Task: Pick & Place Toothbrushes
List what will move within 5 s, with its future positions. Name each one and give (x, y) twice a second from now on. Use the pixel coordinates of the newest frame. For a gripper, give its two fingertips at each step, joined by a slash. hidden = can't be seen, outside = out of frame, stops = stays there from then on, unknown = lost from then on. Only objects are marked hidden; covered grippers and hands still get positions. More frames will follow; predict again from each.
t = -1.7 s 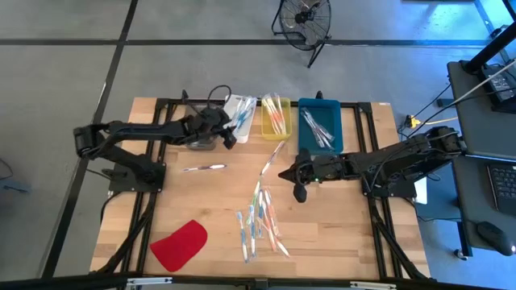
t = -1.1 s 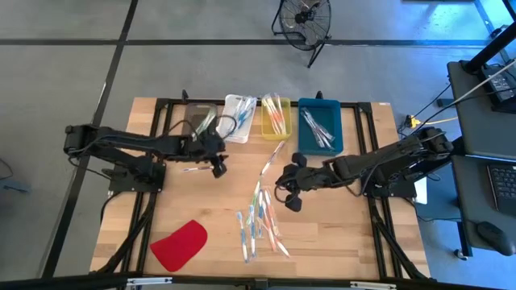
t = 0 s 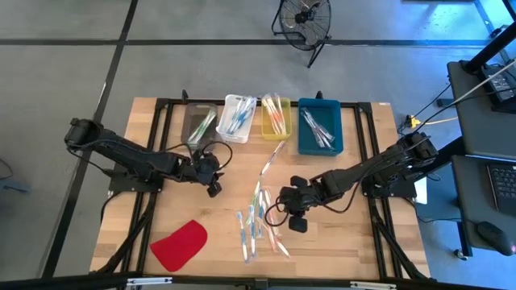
orange toothbrush: (272, 213) (272, 213) (272, 213) (272, 213) (272, 213) (272, 213) (273, 210) (279, 202) (284, 181) (284, 153) (277, 121)
robot's left gripper: (221, 170)/(223, 174) (221, 172)/(223, 176) (220, 172)/(222, 176) (219, 172)/(221, 176) (219, 172)/(221, 176) (219, 173)/(221, 176) (219, 173)/(221, 176) (219, 173)/(221, 176) (216, 173)/(217, 177) stops
robot's right gripper: (285, 212)/(285, 209) (274, 214)/(274, 208) (275, 210)/(277, 204) (273, 209)/(276, 204) (270, 210)/(275, 204) (269, 210)/(274, 204) (270, 209)/(275, 204) (275, 205)/(276, 204) (282, 183)/(283, 182) (281, 152)/(282, 151) (272, 118)/(273, 118)

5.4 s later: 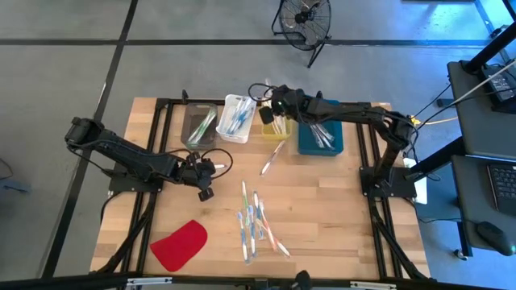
orange toothbrush: (272, 103) (272, 108) (273, 113) stops
gray and white toothbrush: (205, 168) (205, 168) (205, 168) (205, 168) (205, 168) (205, 168) (205, 168) (203, 172) (205, 172) (219, 171) (229, 171)
robot's left gripper: (213, 175)/(214, 178) (212, 172)/(215, 180) (212, 171)/(215, 182) (213, 169)/(214, 180) (213, 162)/(214, 173) (210, 162)/(211, 173) (209, 167)/(210, 173) (210, 172)/(210, 173) (213, 171)/(213, 172) (226, 169)/(226, 170) (239, 170)/(239, 171)
robot's right gripper: (273, 102)/(273, 101) (273, 109)/(274, 109) (274, 114)/(275, 114) (274, 118)/(278, 115) (277, 116)/(284, 111) (286, 127)/(291, 121) (291, 143)/(294, 139) (297, 153)/(298, 152) (308, 167)/(309, 167) (302, 180)/(302, 180) (275, 189)/(275, 188)

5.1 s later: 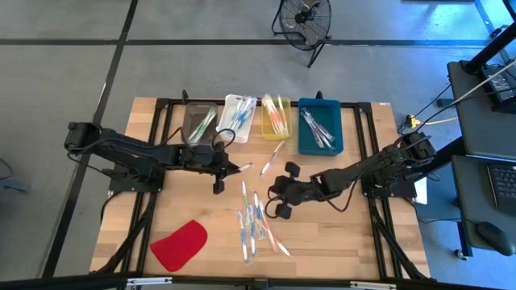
gray and white toothbrush: (231, 172) (236, 173) (244, 173) (249, 172) (257, 170) (275, 161) (289, 144) (304, 128) (313, 119) (314, 124) (315, 127)
robot's left gripper: (240, 170)/(240, 171) (246, 170)/(246, 172) (251, 172)/(251, 174) (254, 172)/(254, 173) (254, 170)/(254, 173) (252, 165)/(252, 173) (248, 168)/(249, 176) stops
robot's right gripper: (270, 190)/(270, 188) (257, 181)/(259, 175) (249, 176)/(253, 164) (251, 171)/(252, 167) (252, 169)/(252, 168) (266, 158)/(267, 157) (284, 132)/(285, 131) (306, 110)/(308, 109) (324, 113)/(325, 112) (323, 121)/(324, 120) (319, 121)/(320, 120)

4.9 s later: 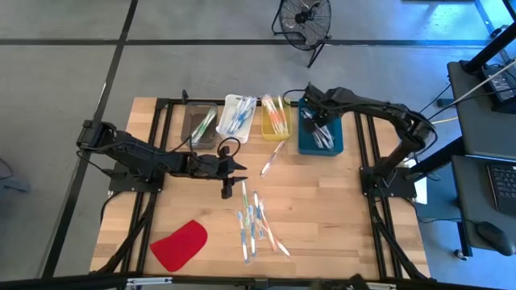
green toothbrush: (246, 204) (246, 204) (246, 204) (246, 204) (246, 204) (246, 204) (246, 204) (246, 204) (247, 203) (246, 198) (242, 191)
blue toothbrush: (252, 231) (252, 231) (252, 231) (252, 231) (252, 231) (252, 231) (252, 231) (252, 231) (258, 229) (267, 226) (267, 226)
blue toothbrush: (258, 215) (258, 215) (258, 215) (258, 215) (258, 215) (258, 215) (258, 215) (258, 215) (265, 213) (275, 209) (275, 209)
orange toothbrush: (268, 226) (268, 226) (268, 226) (268, 226) (268, 226) (268, 226) (268, 226) (268, 226) (274, 224) (283, 222) (283, 222)
orange toothbrush: (274, 238) (274, 238) (274, 238) (274, 238) (274, 238) (274, 238) (274, 238) (274, 238) (279, 236) (287, 234) (287, 234)
robot's left gripper: (247, 170)/(248, 177) (244, 173)/(244, 181) (243, 190)/(240, 198) (244, 186)/(241, 194) (246, 181)/(242, 191) (250, 178)/(245, 188) (249, 187)/(243, 194) (246, 189)/(240, 196) (239, 191)/(237, 193) (236, 190)/(235, 192) (233, 185)/(232, 186)
robot's right gripper: (320, 122)/(322, 121) (312, 121)/(315, 120) (312, 123)/(316, 121) (310, 121)/(318, 116) (311, 127)/(317, 122) (306, 139)/(310, 136) (303, 143)/(306, 140) (303, 142)/(305, 140) (302, 144)/(304, 143) (301, 147)/(303, 145) (300, 150)/(302, 148)

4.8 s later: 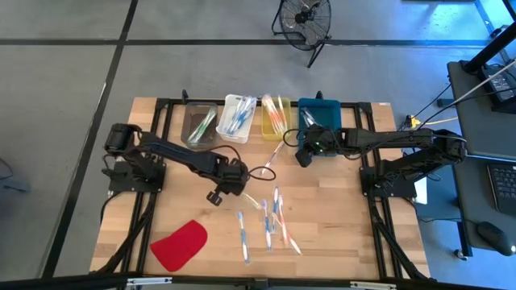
green toothbrush: (244, 194) (236, 177) (221, 146) (207, 127) (203, 121) stops
robot's left gripper: (234, 187)/(233, 188) (229, 180)/(229, 181) (218, 153)/(218, 154) (205, 126)/(206, 127) (195, 122)/(196, 123) (196, 127)/(197, 128) (193, 125)/(199, 129) (192, 120)/(199, 126) (206, 132)/(212, 139) (214, 159)/(217, 168) (210, 169)/(213, 179)
robot's right gripper: (301, 147)/(303, 145) (298, 157)/(300, 155) (287, 171)/(288, 170) (282, 180)/(282, 179) (280, 180)/(280, 180) (278, 180)/(278, 180) (271, 187)/(271, 187) (278, 201)/(279, 201) (278, 201)/(279, 200) (263, 200)/(264, 198) (253, 208)/(256, 200)

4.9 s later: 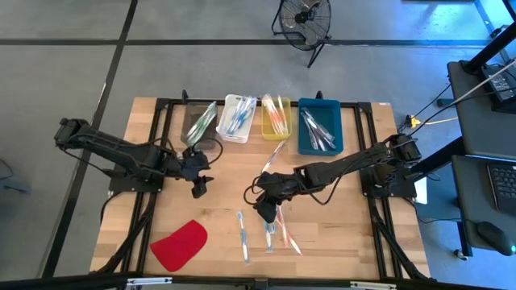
blue toothbrush: (267, 226) (267, 226) (267, 226) (267, 223) (265, 215) (265, 198) (265, 187) (271, 178) (258, 174) (249, 170) (246, 167)
blue toothbrush: (275, 209) (275, 209) (274, 209) (274, 209) (275, 208) (284, 203) stops
orange toothbrush: (283, 222) (283, 222) (283, 222) (283, 222) (285, 220) (295, 214) stops
orange toothbrush: (287, 234) (287, 234) (287, 234) (287, 234) (290, 233) (302, 226) stops
robot's left gripper: (210, 169)/(213, 178) (210, 169)/(213, 178) (210, 169)/(213, 178) (210, 169)/(213, 178) (210, 169)/(213, 178) (209, 168)/(212, 178) (210, 165)/(213, 174) (225, 165)/(227, 175) (229, 164)/(231, 174) (244, 164)/(244, 174) (252, 163)/(252, 173)
robot's right gripper: (254, 208)/(257, 201) (260, 212)/(265, 205) (263, 215)/(268, 209) (262, 212)/(269, 204) (263, 201)/(265, 199) (258, 191)/(258, 191) (253, 179)/(253, 179) (264, 164)/(264, 164) (251, 166)/(251, 166) (242, 160)/(242, 160) (241, 158)/(241, 158)

